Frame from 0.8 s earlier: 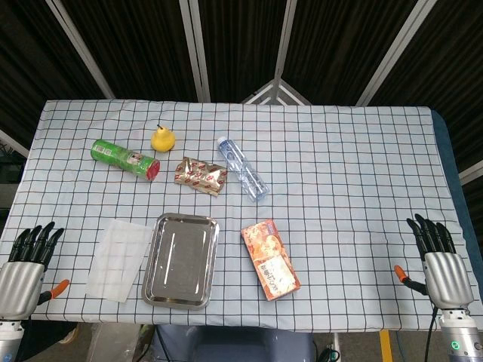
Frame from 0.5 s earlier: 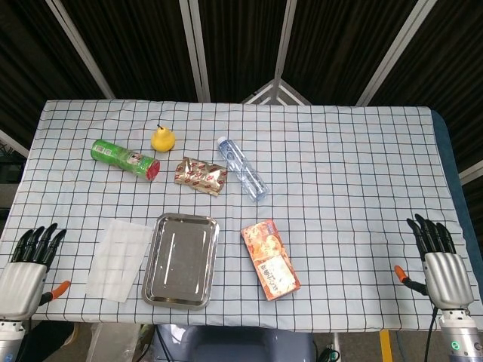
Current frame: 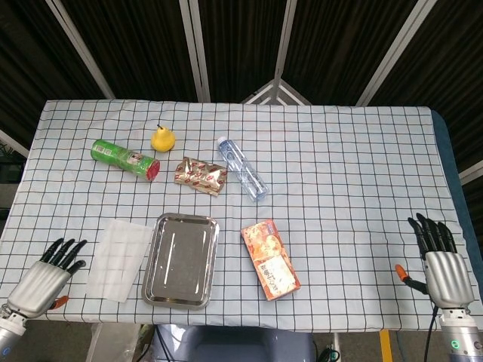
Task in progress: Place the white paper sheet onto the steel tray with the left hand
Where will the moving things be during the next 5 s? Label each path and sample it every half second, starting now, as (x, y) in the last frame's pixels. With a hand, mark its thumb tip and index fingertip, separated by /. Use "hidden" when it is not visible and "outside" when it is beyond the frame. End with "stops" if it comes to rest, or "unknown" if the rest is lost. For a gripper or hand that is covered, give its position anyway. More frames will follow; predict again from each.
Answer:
white paper sheet: (118, 260) (118, 260) (118, 260) (125, 250) (122, 238) (132, 230) (177, 239) (180, 250) (180, 261) stops
left hand: (67, 298)/(85, 263) (72, 302)/(96, 274) (97, 284)/(110, 270) (110, 277)/(117, 272) (118, 250)/(126, 242) (136, 232)/(144, 222) (180, 249)/(188, 242) (176, 273)/(184, 268) (177, 290)/(185, 287) (169, 291)/(181, 285) (156, 291)/(187, 268)

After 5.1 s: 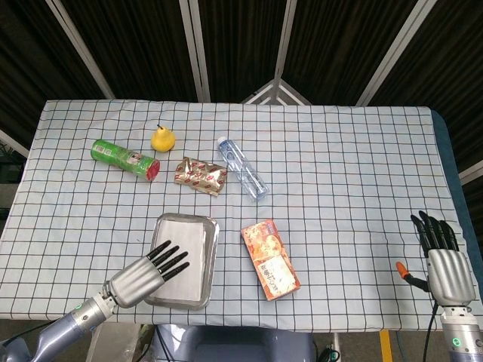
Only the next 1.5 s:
left hand: (153, 290)/(189, 264) (137, 285)/(171, 256) (148, 285)/(180, 259) (152, 284)/(183, 259)

